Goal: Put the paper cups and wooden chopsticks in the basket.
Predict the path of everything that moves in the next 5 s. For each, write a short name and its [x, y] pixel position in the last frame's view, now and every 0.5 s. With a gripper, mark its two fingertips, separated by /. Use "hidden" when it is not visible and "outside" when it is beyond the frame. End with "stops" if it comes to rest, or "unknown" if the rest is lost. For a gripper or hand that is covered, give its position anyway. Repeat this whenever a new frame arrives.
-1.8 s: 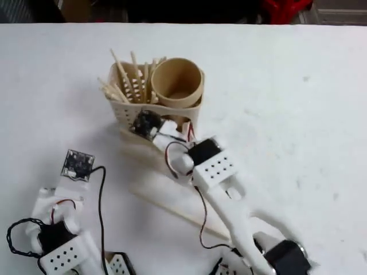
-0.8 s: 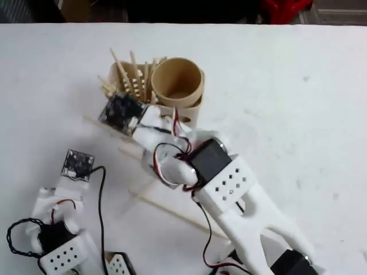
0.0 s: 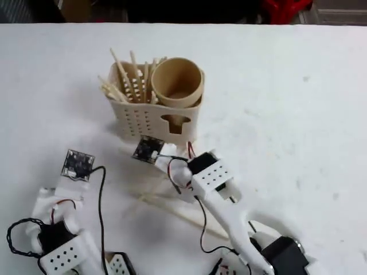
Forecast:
wooden chopstick: [174, 172] [168, 171] [162, 168] [147, 134] [133, 100] [121, 69] [114, 55] [124, 82] [131, 102] stops
wooden chopstick: [189, 214] [176, 211] [163, 209] stops
right gripper: [167, 184]/[176, 164] [162, 178]/[168, 166] [158, 170]/[161, 165] [148, 141]/[152, 136] [138, 113]/[143, 108] [107, 54]/[113, 50] [90, 21]/[99, 16] [121, 67]/[137, 57] [148, 130]/[166, 113] [161, 211]/[168, 189] [163, 218]/[168, 198]

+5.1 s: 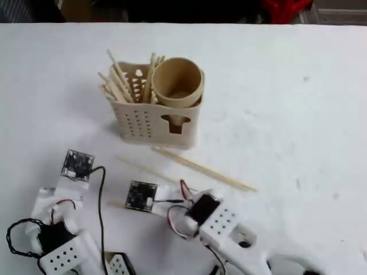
wooden chopstick: [163, 209] [163, 209] [146, 147] [129, 85] [112, 53] [111, 47] [120, 61] [130, 84] [135, 97] stops
wooden chopstick: hidden [170, 211] [154, 155] [139, 99] [121, 68] [119, 65] [129, 74] [140, 86] [146, 94] stops
right gripper: [163, 219]/[168, 199] [161, 212]/[162, 206] [147, 157]/[151, 152] [134, 101]/[140, 97] [104, 48]/[111, 45] [107, 45]/[116, 39] [131, 86]/[143, 75] [151, 134]/[164, 119] [168, 166]/[181, 148] [178, 172]/[189, 155] [188, 178]/[197, 161]

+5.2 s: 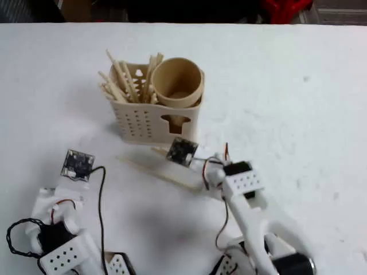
wooden chopstick: [208, 170] [202, 173] [195, 176] [186, 168] [163, 116] [141, 64] [120, 52] [129, 87] [132, 96] stops
wooden chopstick: [200, 169] [195, 171] [191, 173] [187, 174] [187, 174] [187, 174] [187, 174] [187, 174] hidden hidden [175, 179]
right gripper: [193, 181]/[201, 164] [190, 180]/[196, 168] [187, 180]/[192, 171] [180, 167]/[183, 162] [153, 106]/[157, 101] [125, 45]/[132, 41] [118, 56]/[125, 52] [143, 97]/[157, 82] [153, 159]/[165, 139] [157, 182]/[166, 165] [160, 175]/[163, 169]

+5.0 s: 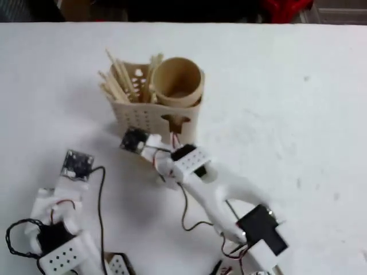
wooden chopstick: [175, 179] [180, 179] [176, 160] [169, 160] [137, 95] [129, 79] [129, 80] [129, 86] [128, 101] stops
wooden chopstick: [162, 174] [166, 174] [165, 155] [157, 153] [117, 79] [110, 62] [114, 64] [119, 74] [126, 100] stops
left gripper: [62, 195]/[68, 198] [62, 195]/[68, 198] [62, 195]/[68, 198] [62, 195]/[68, 198] [62, 195]/[68, 198] [62, 195]/[68, 198] [62, 195]/[68, 198] [62, 195]/[68, 198] [63, 193]/[69, 195] [71, 186]/[77, 187] [83, 181]/[90, 183]
right gripper: [160, 175]/[163, 169] [166, 175]/[170, 170] [168, 161]/[172, 155] [155, 154]/[159, 149] [121, 88]/[128, 81] [114, 71]/[122, 65] [114, 71]/[122, 64] [120, 73]/[130, 64] [149, 105]/[165, 92] [193, 152]/[205, 146] [228, 176]/[237, 172]

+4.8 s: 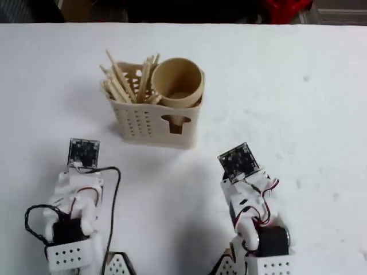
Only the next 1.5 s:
left gripper: [79, 179]/[85, 180] [90, 184]/[96, 186] [92, 188]/[98, 190] [92, 188]/[98, 190]
right gripper: [226, 171]/[236, 168] [232, 182]/[239, 179] [243, 193]/[249, 191] [243, 193]/[249, 191]

